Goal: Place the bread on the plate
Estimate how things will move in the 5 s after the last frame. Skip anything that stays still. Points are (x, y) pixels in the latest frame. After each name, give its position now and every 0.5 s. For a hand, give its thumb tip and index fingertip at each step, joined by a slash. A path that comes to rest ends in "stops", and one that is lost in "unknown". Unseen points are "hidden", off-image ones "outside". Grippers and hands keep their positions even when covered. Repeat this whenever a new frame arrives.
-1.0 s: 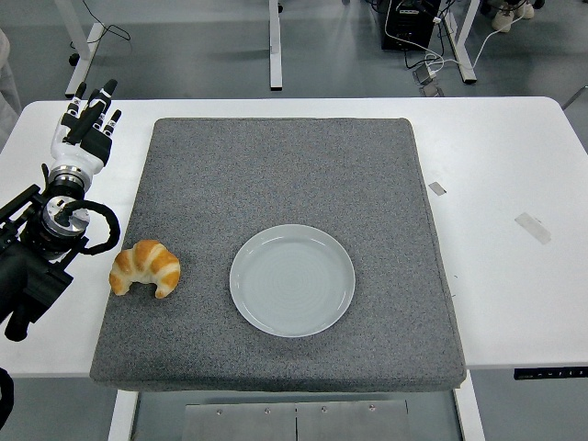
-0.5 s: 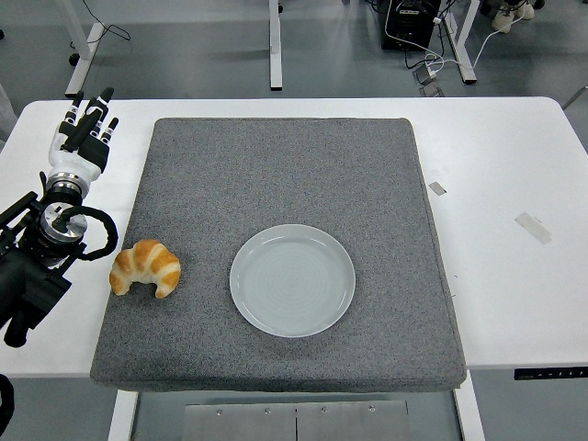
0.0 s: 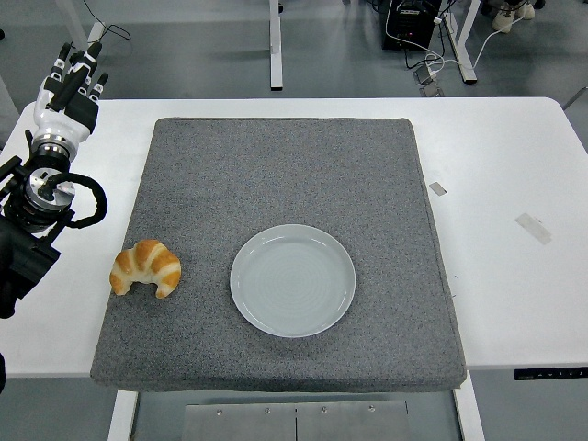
golden croissant: (145, 267) (145, 267) (145, 267) (145, 267) (145, 267) (145, 267) (145, 267) (148, 263) (161, 239) (181, 196) (234, 162)
white and black robot hand: (98, 44)/(67, 44) (153, 73)/(132, 23) (161, 174)/(184, 103) (134, 239)/(189, 180) (128, 251)/(195, 199) (124, 268)/(194, 223) (126, 284)/(193, 246) (140, 273)/(189, 251) (161, 245)/(195, 231) (182, 201)/(216, 187) (236, 167)/(273, 155)

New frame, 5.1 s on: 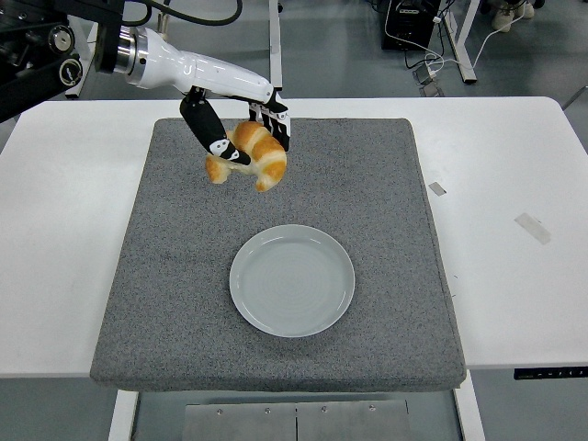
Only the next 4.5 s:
golden croissant: (247, 155) (269, 206) (282, 245) (280, 266) (281, 270) (287, 269) stops
white and black robot hand: (249, 161)/(287, 149) (270, 211)/(308, 206) (283, 249)/(319, 247) (281, 271)/(316, 269) (277, 278)/(325, 267) (274, 281)/(344, 258) (285, 250)/(355, 207) (272, 158)/(304, 86) (221, 90)/(201, 26) (195, 91)/(157, 67)
human hand: outside outside outside outside outside (6, 74)/(17, 75) (81, 31)/(90, 39) (53, 46)/(63, 56) (48, 55)/(57, 65) (105, 61)/(112, 70)

